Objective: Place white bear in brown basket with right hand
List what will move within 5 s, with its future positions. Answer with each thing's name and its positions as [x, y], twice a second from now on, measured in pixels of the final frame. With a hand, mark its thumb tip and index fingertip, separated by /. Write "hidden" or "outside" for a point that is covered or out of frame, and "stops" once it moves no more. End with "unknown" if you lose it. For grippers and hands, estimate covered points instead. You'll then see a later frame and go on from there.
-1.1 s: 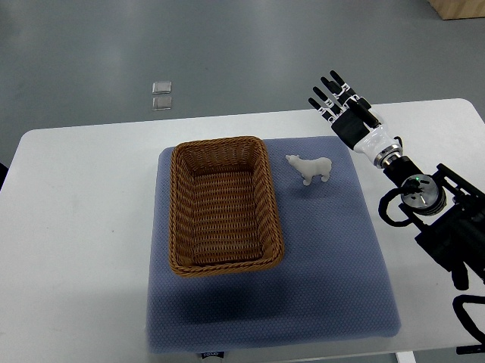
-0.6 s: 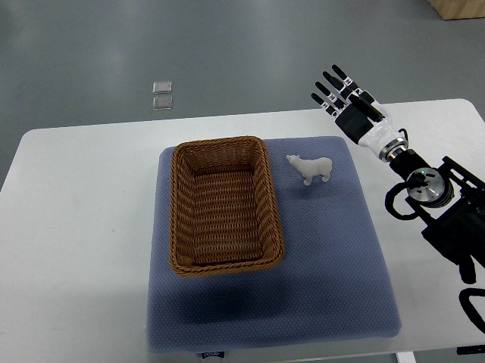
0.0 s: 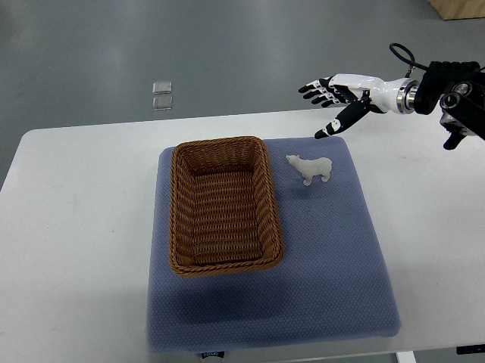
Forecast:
white toy bear: [310, 169] [310, 169] [310, 169] [309, 161] [308, 141] [292, 140] [253, 165] [215, 190] [212, 202] stops
black and white robot hand: [318, 136]/[300, 91] [315, 167]/[291, 125] [314, 180]/[291, 145] [312, 176]/[293, 147] [309, 154]/[297, 128] [292, 152]/[283, 127] [255, 176]/[245, 152] [217, 201]/[207, 177] [212, 214]/[203, 189] [220, 217]/[202, 191] [228, 193]/[203, 159]

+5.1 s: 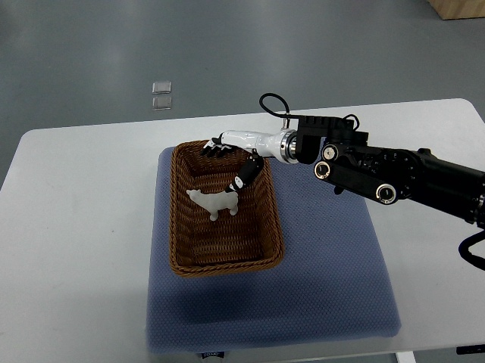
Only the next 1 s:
black and white robot hand: [230, 188]/[203, 153] [288, 150]/[268, 117] [347, 111]/[334, 82]

